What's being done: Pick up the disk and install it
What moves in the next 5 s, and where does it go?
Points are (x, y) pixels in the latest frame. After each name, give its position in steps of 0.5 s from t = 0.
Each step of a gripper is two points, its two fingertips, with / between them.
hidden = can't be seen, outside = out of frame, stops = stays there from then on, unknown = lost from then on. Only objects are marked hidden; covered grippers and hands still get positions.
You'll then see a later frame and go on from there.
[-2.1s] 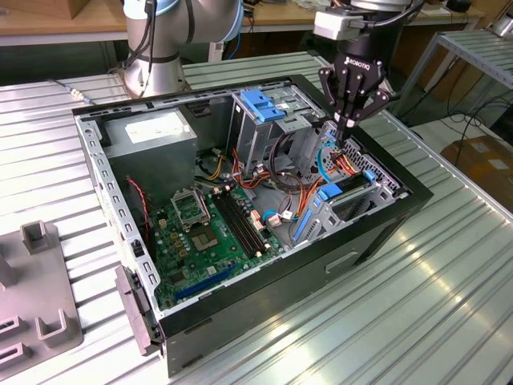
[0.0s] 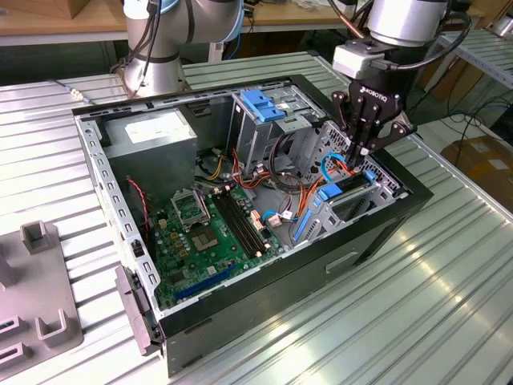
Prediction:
gripper: (353, 160)/(356, 162) (352, 162)/(355, 164) (351, 164)/(354, 166) (351, 164)/(354, 166) (350, 164)/(353, 166) (351, 165)/(354, 167) (352, 167)/(354, 169) (351, 168)/(354, 170) stops

